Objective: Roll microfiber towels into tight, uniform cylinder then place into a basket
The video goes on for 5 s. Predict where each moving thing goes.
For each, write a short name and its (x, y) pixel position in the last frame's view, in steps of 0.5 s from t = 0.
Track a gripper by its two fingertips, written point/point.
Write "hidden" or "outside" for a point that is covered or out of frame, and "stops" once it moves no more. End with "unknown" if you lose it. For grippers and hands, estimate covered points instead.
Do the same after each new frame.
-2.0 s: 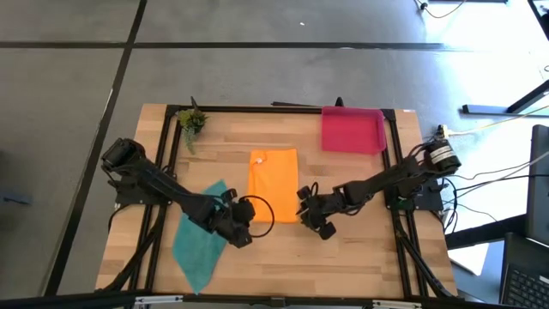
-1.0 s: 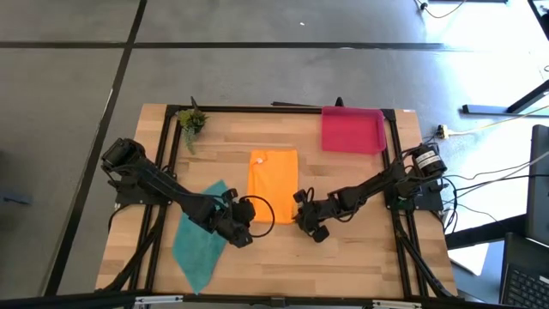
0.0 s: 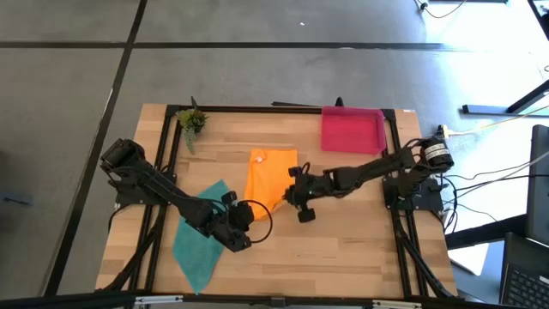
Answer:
orange microfiber towel: (269, 182) (270, 170) (269, 167) (269, 167) (269, 167) (270, 170) (272, 176) (274, 181) (273, 176) (272, 170) (272, 168)
robot's left gripper: (252, 216)/(253, 220) (253, 216)/(254, 220) (254, 208)/(255, 212) (251, 177)/(253, 180) (250, 165)/(253, 167) (254, 171)/(256, 174) (255, 174)/(257, 177) (253, 170)/(255, 173) (251, 175)/(253, 178) stops
robot's right gripper: (283, 197)/(283, 197) (284, 169)/(284, 169) (285, 166)/(285, 166) (285, 166)/(285, 165) (285, 166)/(285, 166) (286, 172)/(286, 172) (291, 199)/(291, 198) (292, 204)/(292, 204) (290, 183)/(290, 183) (291, 163)/(291, 163) (291, 160)/(291, 160)

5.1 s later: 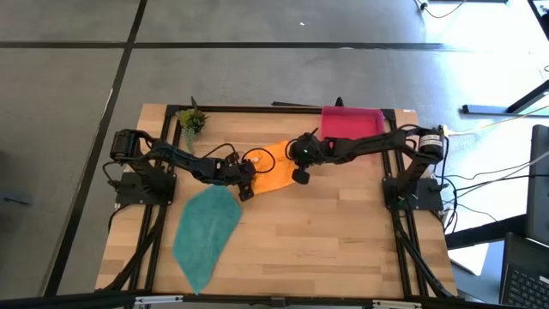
orange microfiber towel: (272, 167) (271, 168) (270, 168) (269, 168) (269, 167) (268, 167) (268, 167) (267, 178) (266, 189) (265, 197) (266, 197)
robot's left gripper: (251, 176)/(252, 179) (251, 176)/(252, 179) (251, 170)/(252, 173) (259, 187)/(260, 190) (263, 187)/(264, 191) (268, 185)/(269, 188) (251, 176)/(252, 179) (252, 172)/(254, 175) (250, 194)/(251, 198) (245, 213)/(245, 217) (245, 216)/(245, 220)
robot's right gripper: (291, 160)/(291, 160) (288, 161)/(289, 157) (285, 155)/(287, 148) (286, 176)/(286, 169) (287, 180)/(287, 173) (285, 181)/(285, 174) (285, 181)/(285, 174) (285, 182)/(285, 175) (283, 201)/(283, 194) (284, 208)/(284, 200) (292, 210)/(291, 202)

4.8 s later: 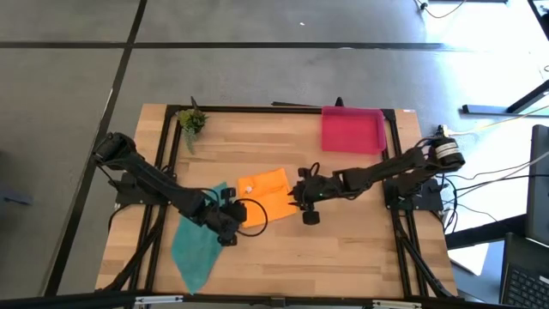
robot's left gripper: (245, 215)/(245, 219) (246, 220)/(246, 223) (252, 221)/(251, 226) (252, 222)/(252, 229) (252, 222)/(251, 229) (250, 220)/(249, 227) (250, 220)/(249, 227) (249, 219)/(249, 226) (247, 219)/(247, 225) (247, 223)/(247, 223) (249, 215)/(249, 215)
robot's right gripper: (289, 205)/(289, 197) (294, 214)/(292, 206) (294, 216)/(292, 207) (294, 220)/(290, 213) (288, 214)/(285, 207) stops

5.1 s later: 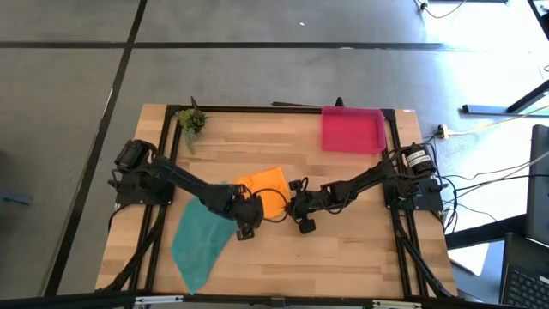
orange microfiber towel: (264, 194) (267, 190) (270, 187) (272, 186) (274, 184) (273, 181) (273, 177) (272, 174) (269, 185) (269, 192) (268, 194)
robot's left gripper: (251, 214)/(251, 214) (251, 198)/(251, 198) (252, 187)/(252, 187) (253, 184)/(253, 184) (253, 186)/(253, 186) (254, 187)/(254, 187) (254, 187)/(254, 187) (254, 188)/(254, 188) (253, 200)/(253, 200) (250, 213)/(250, 213) (249, 216)/(249, 216)
robot's right gripper: (286, 211)/(285, 211) (286, 211)/(285, 211) (286, 211)/(286, 211) (286, 211)/(286, 211) (287, 206)/(287, 206) (286, 193)/(286, 193) (287, 178)/(287, 177) (287, 177)/(287, 177) (286, 186)/(286, 186) (286, 195)/(286, 195) (282, 197)/(281, 196)

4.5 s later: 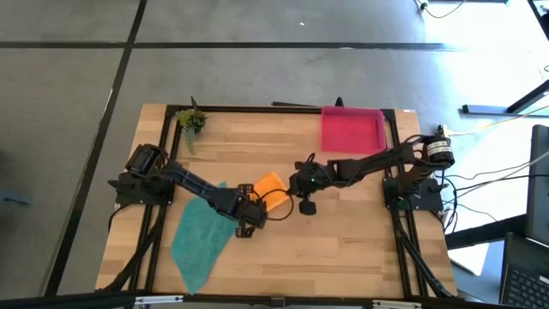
robot's left gripper: (250, 213)/(250, 213) (249, 216)/(249, 216) (250, 216)/(250, 216) (251, 215)/(251, 216) (247, 209)/(247, 209) (243, 211)/(243, 211) (243, 208)/(244, 212) (241, 205)/(243, 209) (249, 218)/(249, 224) stops

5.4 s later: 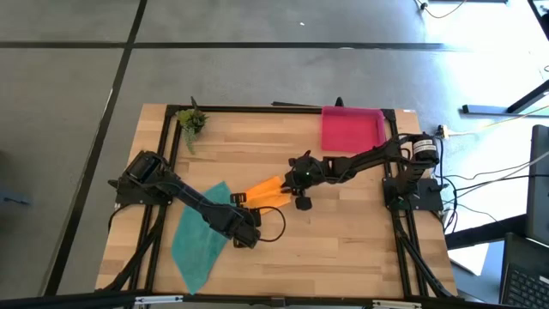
robot's left gripper: (246, 217)/(246, 219) (246, 217)/(246, 218) (247, 217)/(247, 218) (247, 217)/(247, 218) (247, 217)/(247, 218) (247, 217)/(247, 218) (249, 218)/(250, 219) (253, 216)/(253, 217) (255, 202)/(255, 202) (249, 205)/(249, 206) (250, 210)/(250, 211)
robot's right gripper: (281, 193)/(280, 188) (284, 203)/(280, 194) (285, 213)/(281, 204) (284, 210)/(281, 201) (283, 208)/(280, 199) (281, 205)/(280, 202) (281, 202)/(281, 202) (281, 202)/(281, 202) (282, 204)/(282, 204) (286, 206)/(286, 206) (289, 213)/(289, 213)

